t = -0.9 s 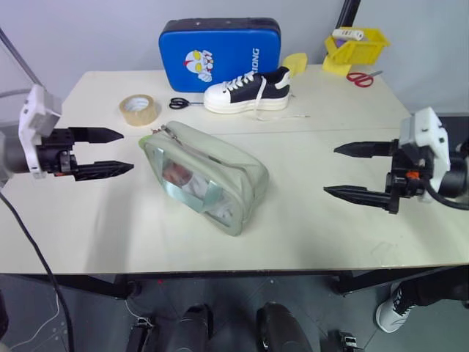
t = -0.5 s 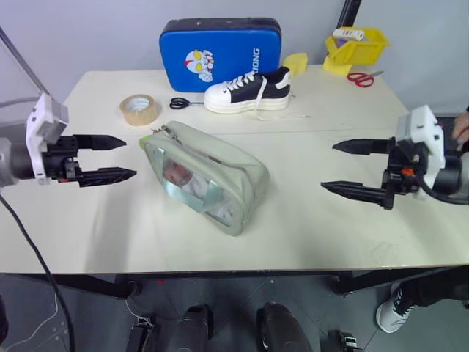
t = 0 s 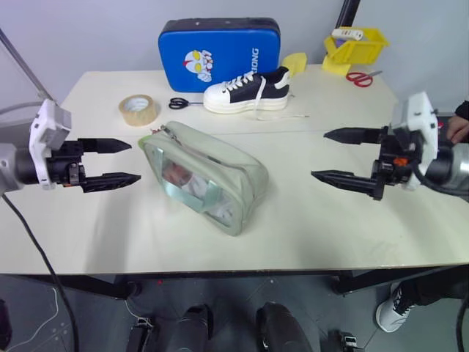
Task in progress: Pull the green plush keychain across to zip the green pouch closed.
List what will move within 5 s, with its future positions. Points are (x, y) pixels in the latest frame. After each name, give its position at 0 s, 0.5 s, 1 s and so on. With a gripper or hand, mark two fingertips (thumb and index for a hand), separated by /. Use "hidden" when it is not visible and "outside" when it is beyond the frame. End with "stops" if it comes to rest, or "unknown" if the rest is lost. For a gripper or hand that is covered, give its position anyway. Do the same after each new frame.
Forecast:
green zippered pouch: (205, 177) (205, 177) (202, 176) (200, 170) (207, 183) stops
green plush keychain: (147, 143) (147, 143) (140, 143) (134, 139) (134, 178) (135, 190) (135, 190) (135, 190) (134, 189) (135, 188) (136, 139)
left gripper: (132, 147)/(141, 177) (126, 133)/(130, 167) (124, 136)/(128, 169) (124, 139)/(128, 171) (127, 136)/(131, 168) (130, 137)/(134, 170) (135, 143)/(138, 175) (138, 145)/(140, 177) (131, 172)/(133, 205) (134, 190)/(136, 205) (134, 148)/(136, 154)
right gripper: (323, 135)/(311, 173) (248, 108)/(232, 132) (220, 134)/(210, 151) (202, 151)/(197, 160) (218, 167)/(213, 176) (221, 169)/(217, 185) (239, 148)/(239, 186) (260, 166)/(256, 190) (263, 175)/(258, 187) stops
human hand: (454, 142)/(448, 139) outside outside (448, 139)/(441, 135) (450, 139)/(443, 135) (448, 139)/(440, 135) outside (447, 140)/(439, 137) stops

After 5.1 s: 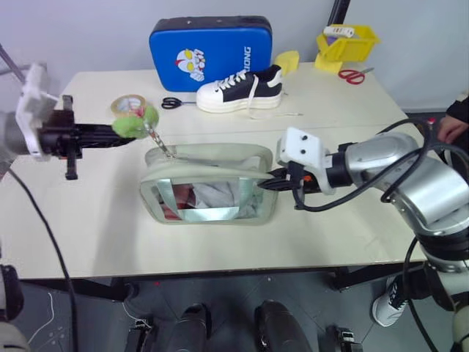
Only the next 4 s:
green zippered pouch: (209, 183) (207, 183) (208, 184) (211, 184) (214, 185) (215, 185) stops
green plush keychain: (136, 123) (176, 148) (186, 151) (190, 152) (192, 154) (199, 142) (285, 131) (292, 167) (295, 183)
left gripper: (133, 132)/(136, 138) (162, 145)/(163, 175) (159, 155)/(162, 179) (156, 174)/(159, 186) (157, 182)/(160, 188) stops
right gripper: (262, 176)/(256, 186) (262, 175)/(256, 184) (264, 167)/(259, 185) (269, 152)/(265, 188) (209, 114)/(203, 156) (197, 142)/(193, 152) (285, 126)/(279, 134) (290, 163)/(286, 170) (296, 175)/(288, 187)

